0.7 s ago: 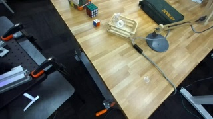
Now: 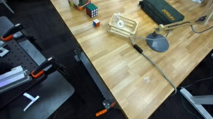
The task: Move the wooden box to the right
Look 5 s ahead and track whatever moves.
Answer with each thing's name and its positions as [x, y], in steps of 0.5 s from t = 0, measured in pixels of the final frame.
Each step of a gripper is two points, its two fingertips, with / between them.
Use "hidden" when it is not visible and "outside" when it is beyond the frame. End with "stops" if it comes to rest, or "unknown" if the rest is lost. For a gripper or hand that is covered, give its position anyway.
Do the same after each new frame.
black robot gripper: outside outside outside outside outside outside outside [104, 6]/[117, 0] [104, 9]/[117, 2] [105, 14]/[118, 6] [111, 20]/[121, 14]

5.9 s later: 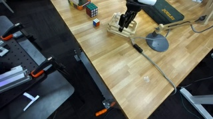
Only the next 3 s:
wooden slatted box: [122, 26] [126, 27] [126, 29] [125, 32] [125, 35] [121, 40] [119, 43]
clear tape dispenser: [119, 21] hidden hidden hidden [122, 32] [119, 37] [118, 41]
black robot gripper: [120, 31]/[126, 27] [122, 31]/[124, 29] [121, 31]/[122, 30] [118, 33]/[120, 32] [116, 35]/[118, 33] [111, 39]/[113, 38] [107, 41]/[111, 41]

